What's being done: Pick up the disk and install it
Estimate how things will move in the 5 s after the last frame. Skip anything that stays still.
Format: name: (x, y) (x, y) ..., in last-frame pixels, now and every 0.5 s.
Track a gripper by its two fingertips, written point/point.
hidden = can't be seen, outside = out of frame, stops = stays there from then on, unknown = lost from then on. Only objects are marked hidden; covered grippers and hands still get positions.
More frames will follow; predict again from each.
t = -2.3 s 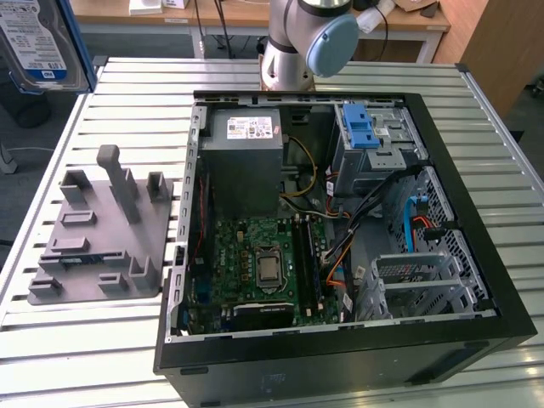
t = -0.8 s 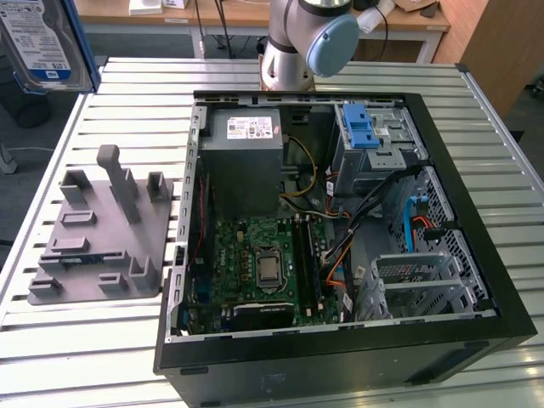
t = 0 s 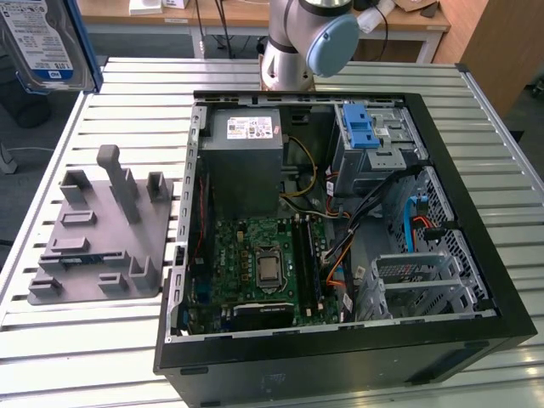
hard disk in blue caddy: (40, 23) (41, 23) (42, 23) (44, 23) (45, 23) (46, 23) (48, 23) stops

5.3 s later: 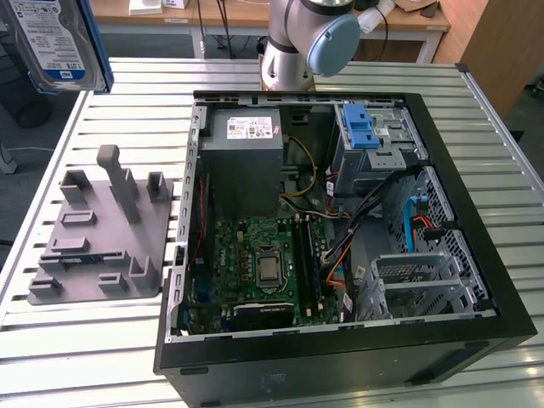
hard disk in blue caddy: (52, 22) (53, 22) (54, 22) (56, 22) (58, 22) (60, 22) (61, 22) (63, 22) stops

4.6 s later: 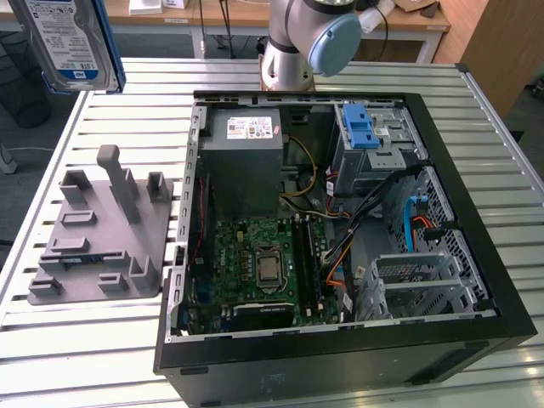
hard disk in blue caddy: (65, 22) (66, 22) (68, 22) (71, 21) (70, 16) (69, 13) (68, 16) (76, 17) (87, 17) (99, 17) (102, 18)
gripper: outside outside outside outside outside outside outside outside (11, 39)/(2, 51) (26, 39)/(17, 51) (34, 39)/(25, 51)

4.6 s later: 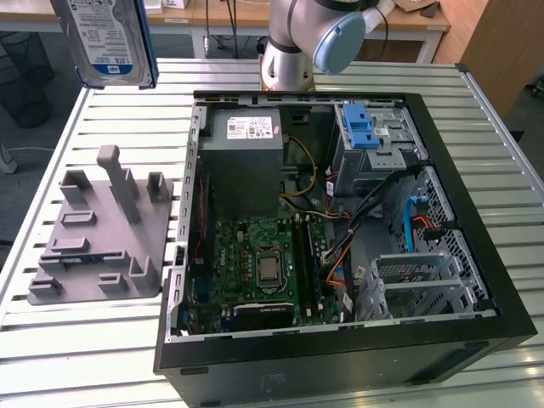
hard disk in blue caddy: (101, 17) (102, 18) (103, 19) (104, 20) (104, 21) (106, 21) (108, 21) (108, 21) (108, 25) (106, 33) (116, 39)
gripper: (28, 39)/(20, 51) (34, 39)/(25, 51) (34, 39)/(25, 51) (32, 41)/(24, 54) (32, 43)/(24, 56) (35, 43)/(26, 56) (36, 43)/(28, 56) (37, 43)/(28, 56) (35, 45)/(27, 58) (32, 53)/(24, 66) (44, 58)/(36, 72)

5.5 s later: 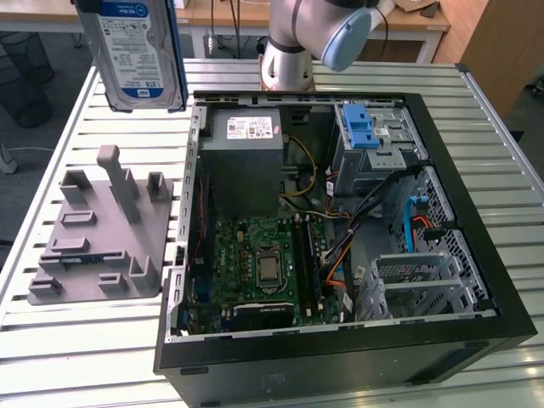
hard disk in blue caddy: (134, 40) (154, 41) (170, 42) (173, 46) (177, 51) (185, 56) (201, 58) (218, 59) (237, 60) (255, 61) (270, 64)
gripper: (67, 60)/(59, 74) (88, 61)/(82, 75) (110, 62)/(104, 76) (114, 64)/(109, 77) (111, 72)/(106, 86) (124, 75)/(119, 90) (146, 76)/(142, 91) (167, 77)/(164, 91) (188, 77)/(186, 92) (209, 78)/(208, 92) (229, 79)/(229, 93)

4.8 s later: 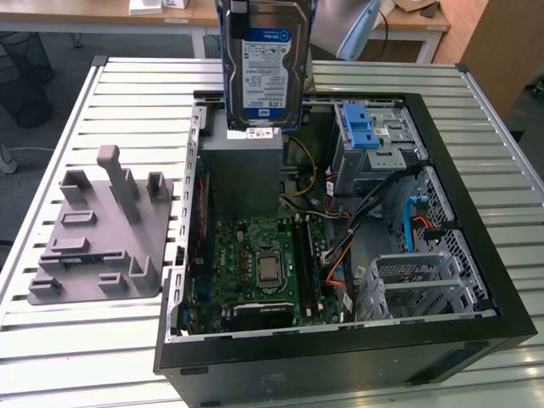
hard disk in blue caddy: (266, 61) (275, 68) (284, 74) (293, 80) (302, 87) (306, 89) (307, 89) (307, 89) (308, 91) (309, 99) (310, 105)
gripper: (221, 78)/(221, 92) (241, 79)/(242, 93) (247, 84)/(248, 99) (248, 97)/(248, 112) (259, 103)/(260, 119) (264, 103)/(266, 119) (265, 103)/(266, 119) (266, 103)/(267, 119) (266, 104)/(268, 120) (267, 111)/(268, 127) (268, 119)/(269, 136)

